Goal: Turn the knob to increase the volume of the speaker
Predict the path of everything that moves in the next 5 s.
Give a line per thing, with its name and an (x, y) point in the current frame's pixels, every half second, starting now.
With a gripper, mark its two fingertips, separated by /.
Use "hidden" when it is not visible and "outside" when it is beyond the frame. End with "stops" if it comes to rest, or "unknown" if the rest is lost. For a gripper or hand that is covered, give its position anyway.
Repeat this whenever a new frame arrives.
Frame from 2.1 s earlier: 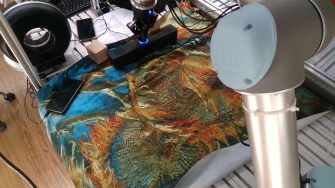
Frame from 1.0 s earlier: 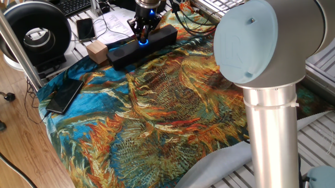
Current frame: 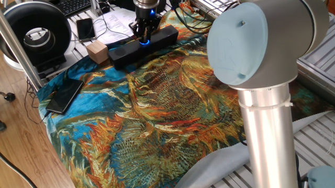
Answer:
gripper: (142, 42)/(149, 39) (142, 41)/(148, 39) (141, 41)/(146, 39) (140, 40)/(146, 38) (141, 39)/(146, 38) (139, 38)/(144, 38) (139, 37)/(145, 37) (136, 36)/(147, 35) (137, 37)/(144, 34) (136, 37)/(143, 32) (134, 35)/(139, 28)

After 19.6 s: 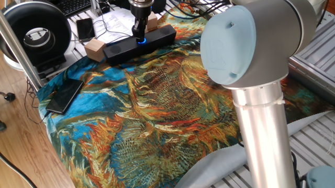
gripper: (138, 42)/(141, 36) (138, 42)/(141, 37) (138, 41)/(141, 38) (139, 41)/(141, 38) (139, 40)/(141, 38) (137, 40)/(140, 38) (136, 41)/(139, 39) (136, 41)/(139, 40) (134, 41)/(141, 39) stops

